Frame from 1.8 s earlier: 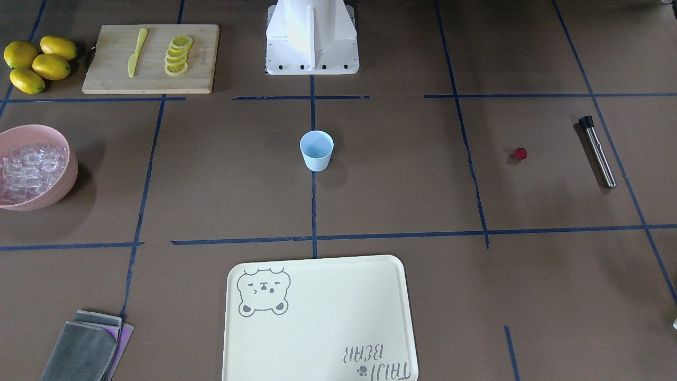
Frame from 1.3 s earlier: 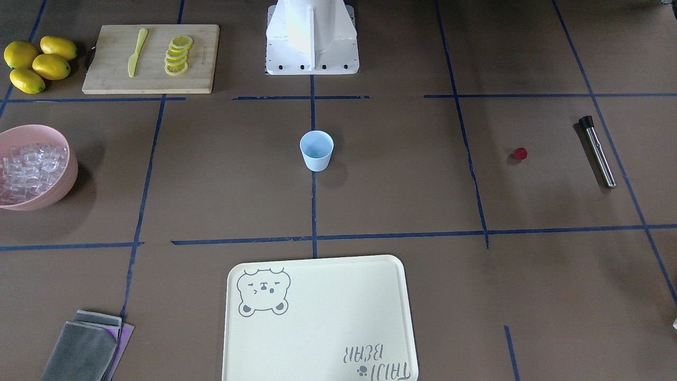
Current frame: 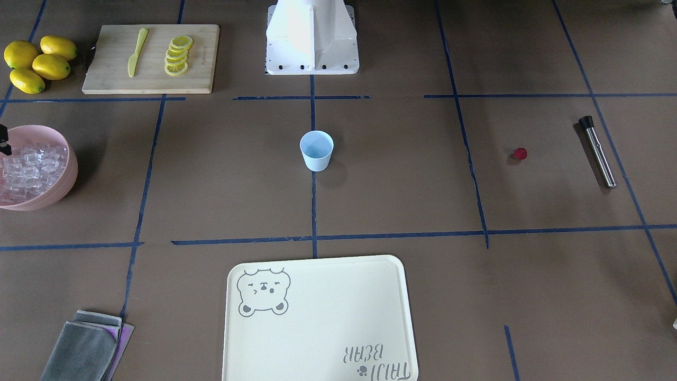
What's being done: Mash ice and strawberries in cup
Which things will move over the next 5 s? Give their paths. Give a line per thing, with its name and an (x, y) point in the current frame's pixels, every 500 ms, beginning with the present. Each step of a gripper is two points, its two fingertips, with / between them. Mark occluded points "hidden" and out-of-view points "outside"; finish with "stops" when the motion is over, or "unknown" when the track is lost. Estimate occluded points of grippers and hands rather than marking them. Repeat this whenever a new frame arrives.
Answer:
clear ice cube: (29, 176) (29, 176) (29, 176) (29, 176) (29, 176) (29, 176) (29, 176) (29, 176) (71, 173) (128, 170) (195, 163)
robot's right gripper: (9, 152)/outside (28, 158)/outside (41, 172)/outside (48, 169)/(9, 179) (44, 170)/(12, 177) (44, 171)/(15, 178) (45, 171)/(21, 177) (39, 172)/(27, 175) (31, 172)/(18, 175) (70, 177)/(55, 179) (210, 165)/(197, 166)

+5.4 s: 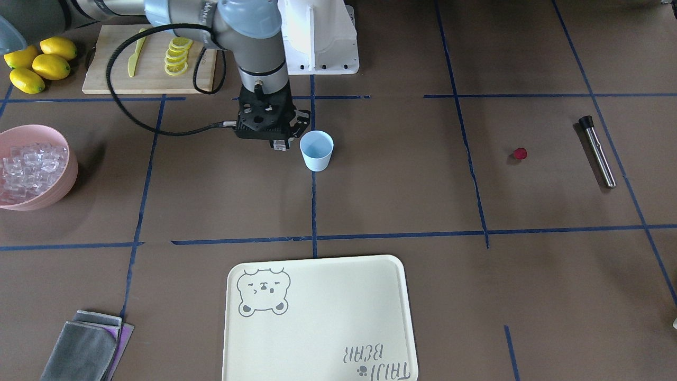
clear ice cube: (279, 145) (299, 141) (312, 138) hidden hidden hidden hidden hidden hidden hidden hidden
robot's right gripper: (288, 146)/(276, 146) (318, 138)/(307, 138) (325, 139)/(302, 137) (320, 147)/(280, 145) (209, 164)/(164, 165) (78, 151)/(29, 157) (37, 148)/outside (45, 153)/(5, 160) (50, 152)/(16, 158) (47, 153)/(21, 157) (42, 154)/(28, 157)

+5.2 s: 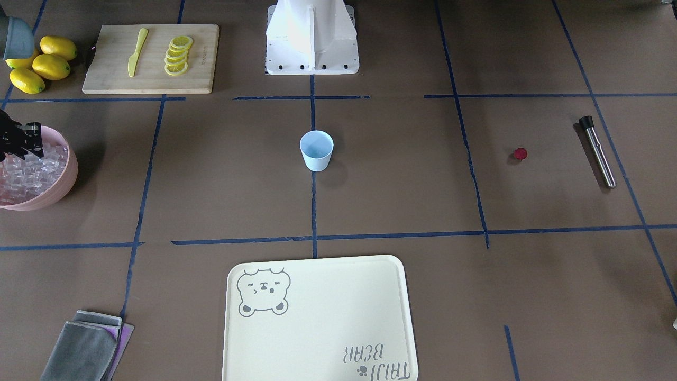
clear ice cube: (32, 159) (36, 152) (132, 152) (241, 153) (290, 153) (306, 152) (315, 152) stops
robot's right gripper: (42, 154)/(30, 156) (45, 147)/(32, 150) (131, 154)/(117, 157) (254, 154)/(242, 155) (314, 143)/(303, 143) (321, 138)/(309, 138) (329, 137)/(298, 137) (296, 155)/(255, 155) (163, 170)/(118, 175) (55, 158)/(6, 168) (25, 154)/outside

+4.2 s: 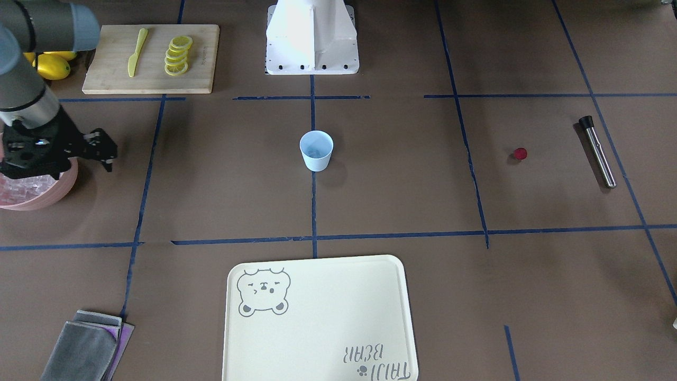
clear ice cube: hidden hidden (12, 167) (12, 167) (12, 167) (12, 167) (18, 169) (60, 180) (125, 177) (216, 158) (307, 140)
robot's right gripper: (113, 170)/(65, 177) (38, 152)/outside (24, 157)/outside (25, 161)/outside (30, 162)/outside (25, 164)/(8, 168) (16, 166)/(1, 169) (24, 174)/(9, 176) (163, 177)/(150, 178) (272, 144)/(260, 144) (318, 140)/(307, 139)

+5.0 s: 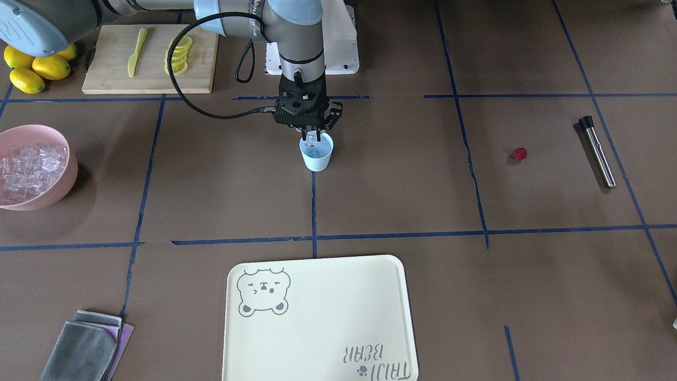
robot's left gripper: outside outside outside outside outside/(676, 105) outside outside/(676, 125) outside/(636, 135) (596, 147)/(556, 142) (545, 150)/(509, 147) (542, 158)/(509, 155)
robot's right gripper: (319, 140)/(307, 139) (323, 138)/(311, 137) (334, 137)/(298, 135) (295, 169)/(253, 166) (170, 211)/(120, 215) outside outside outside stops

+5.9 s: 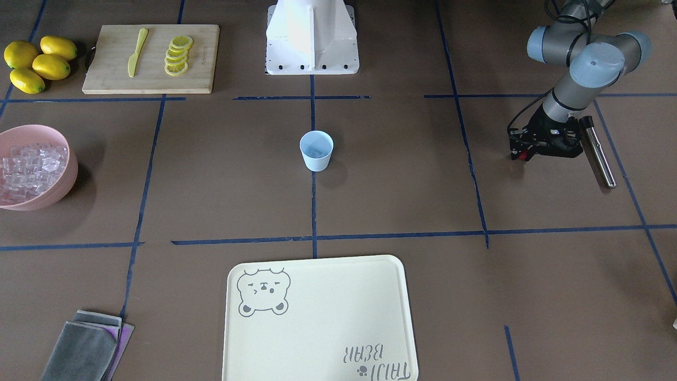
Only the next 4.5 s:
red strawberry: (521, 155) (492, 148) (463, 142) (421, 137) (365, 132) (321, 133) (316, 148) stops
robot's left gripper: (526, 159)/(512, 157) (517, 156)/(505, 155) (484, 150)/(471, 148) (417, 136)/(403, 135) (345, 134)/(330, 135) (329, 134)/(314, 136) (337, 130)/(302, 133) (377, 136)/(337, 135) (525, 168)/(480, 161) (666, 151)/(620, 142)

